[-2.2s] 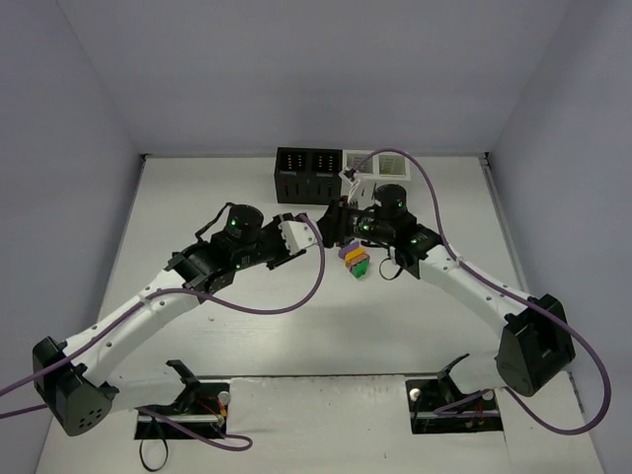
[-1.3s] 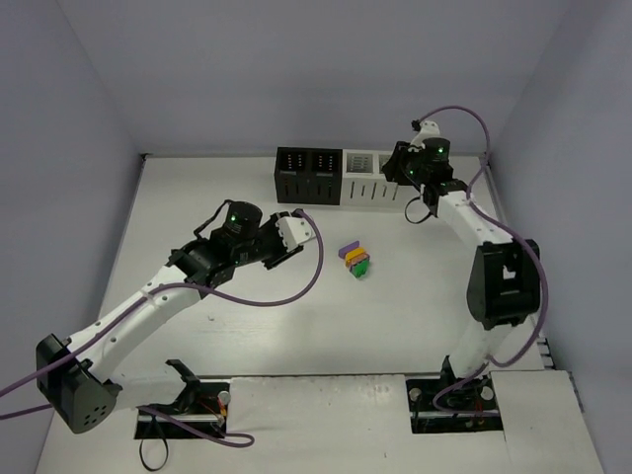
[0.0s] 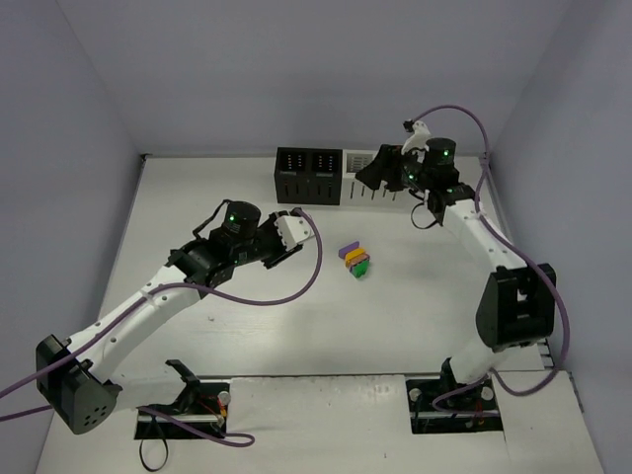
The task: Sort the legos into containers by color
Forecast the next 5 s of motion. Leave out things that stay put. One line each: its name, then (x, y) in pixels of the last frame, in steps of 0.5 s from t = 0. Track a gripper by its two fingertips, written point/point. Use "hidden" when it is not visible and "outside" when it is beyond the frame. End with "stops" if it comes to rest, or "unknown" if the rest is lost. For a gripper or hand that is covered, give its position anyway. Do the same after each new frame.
small green lego brick: hidden hidden hidden hidden hidden hidden hidden hidden (328, 197) (326, 155) (324, 162)
robot's left gripper: (291, 235)/(296, 246) (291, 237)/(296, 248) (292, 237)/(297, 248) (292, 237)/(297, 248) (289, 231)/(299, 254) (287, 232)/(297, 256) (287, 235)/(294, 250) (290, 236)/(295, 247) (287, 235)/(292, 246) (282, 231)/(287, 242) (279, 230)/(284, 240)
robot's right gripper: (356, 176)/(374, 175) (306, 230)/(317, 224) (291, 241)/(300, 234) (294, 244)/(299, 241) (295, 245)/(300, 242) (297, 242)/(301, 239) (297, 242)/(301, 238) (307, 234)/(311, 231) (329, 192)/(335, 189) (325, 158)/(333, 155) (321, 167)/(331, 163)

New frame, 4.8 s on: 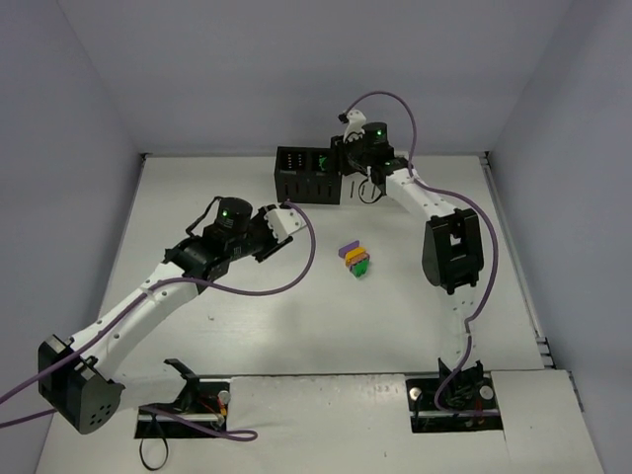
robot's right gripper: (323, 167)/(331, 164) (317, 164)/(335, 157) (312, 185)/(328, 177) (290, 228)/(301, 217) (283, 235)/(293, 225) (278, 238)/(288, 229) (279, 239)/(284, 235) (283, 240)/(288, 236) (285, 237)/(290, 232) (289, 234)/(294, 230) (315, 213)/(321, 210)

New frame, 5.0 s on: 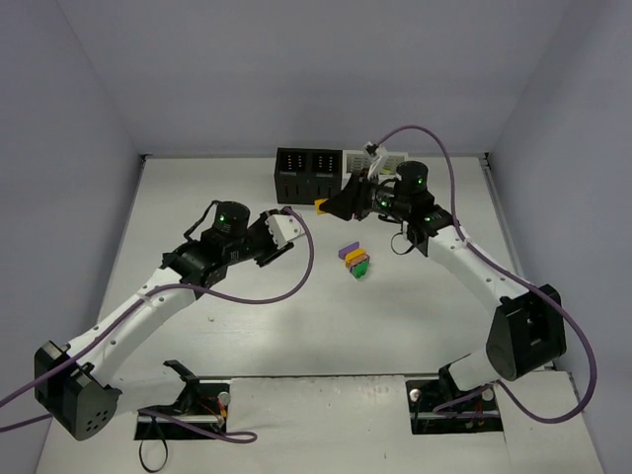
small orange lego brick: (321, 206) (302, 170) (291, 156) (289, 169) stops
robot's left gripper: (283, 232)/(289, 244) (269, 220)/(276, 230) (262, 215)/(270, 224) (264, 216)/(272, 225) (270, 218)/(277, 228) (280, 226)/(286, 238) (279, 228)/(285, 239) (277, 227)/(284, 241) (271, 214)/(288, 242) (254, 199)/(287, 215) (233, 201)/(268, 207)
robot's right gripper: (319, 207)/(325, 204) (301, 170)/(308, 167) (289, 157)/(296, 154) (287, 165)/(302, 158) (293, 187)/(304, 179) (277, 232)/(288, 224) (276, 234)/(284, 228) (277, 234)/(282, 230) (304, 215)/(311, 212) (315, 160)/(324, 156) (317, 163)/(326, 159)

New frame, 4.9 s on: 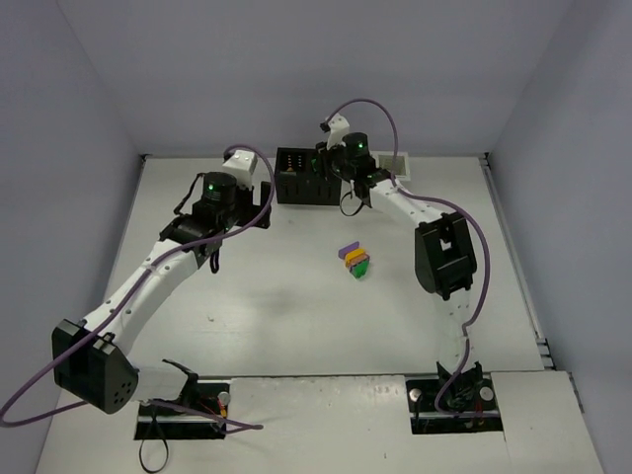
robot's right gripper: (316, 165)/(325, 161) (316, 162)/(331, 156) (335, 184)/(352, 177) (354, 250)/(376, 244) (353, 263)/(375, 258) (348, 267)/(369, 261) (348, 272)/(363, 266) (344, 276)/(358, 270) (330, 194)/(345, 187) (321, 154)/(334, 147) (314, 159)/(329, 150)

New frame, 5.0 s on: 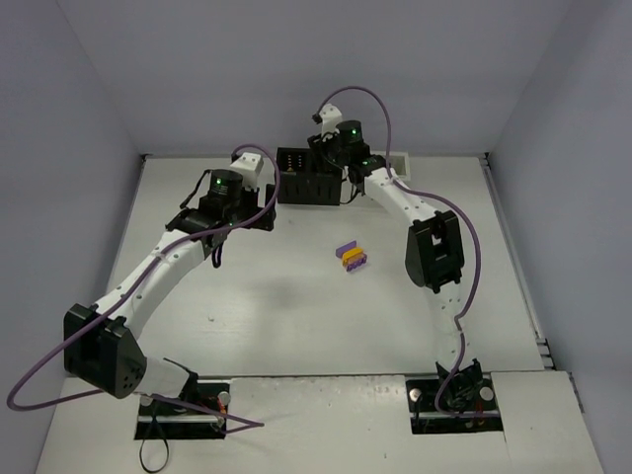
long orange lego brick: (353, 255) (353, 255) (353, 255) (353, 255) (353, 255) (351, 257) (351, 258) (342, 247) (331, 234) (324, 239) (320, 239)
rounded purple lego brick: (346, 248) (346, 248) (346, 248) (346, 248) (346, 249) hidden (345, 252) (336, 240) (323, 226) (316, 232) (312, 232)
robot's left gripper: (240, 207)/(273, 214) (240, 209)/(273, 215) (241, 209)/(274, 216) (243, 210)/(276, 217) (244, 211)/(277, 219) (245, 212)/(278, 219) (246, 212)/(279, 220) (248, 212)/(281, 221) (276, 215)/(303, 224) (298, 221)/(319, 226) (309, 232)/(322, 233)
robot's right gripper: (314, 159)/(329, 150) (321, 174)/(340, 163) (344, 229)/(373, 215) (346, 254)/(375, 242) (344, 266)/(371, 253) (343, 271)/(368, 257) (345, 269)/(368, 256) (344, 267)/(361, 256) (327, 249)/(343, 231) (320, 254)/(335, 235) (316, 254)/(330, 234)

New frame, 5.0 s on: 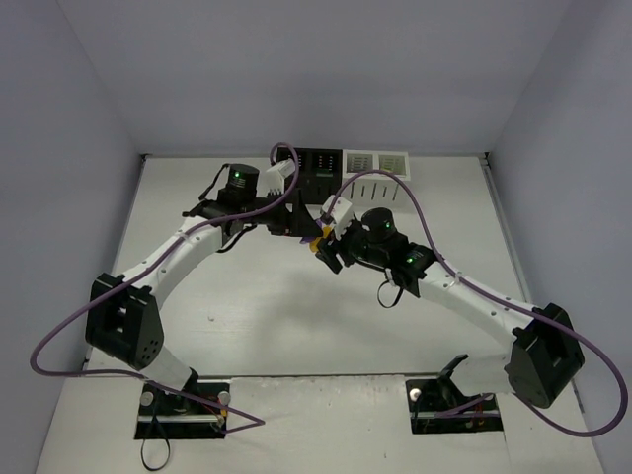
long orange lego brick: (320, 239) (319, 238) (306, 227) (295, 220) (292, 221) (292, 222) (292, 222) (291, 218) (298, 220) (304, 223) (304, 223)
rounded purple lego brick: (312, 232) (312, 231) (299, 218) (289, 212) (286, 213) (286, 214) (286, 214) (284, 210) (291, 212) (296, 215) (296, 215)
robot's left gripper: (308, 232)/(322, 233) (315, 239)/(324, 240) (308, 231)/(314, 231) (293, 220)/(299, 221) (290, 222)/(297, 222) (289, 222)/(297, 223) (289, 222)/(297, 223) (287, 218)/(294, 220) (294, 216)/(300, 219) (302, 223)/(308, 224) (303, 224)/(308, 225)
robot's right gripper: (317, 254)/(331, 234) (315, 253)/(329, 233) (323, 257)/(338, 238) (344, 195)/(365, 184) (357, 162)/(378, 156) (351, 166)/(370, 160) (346, 167)/(371, 158) (341, 174)/(364, 165) (313, 242)/(330, 223) (307, 250)/(323, 216) (293, 245)/(307, 209)

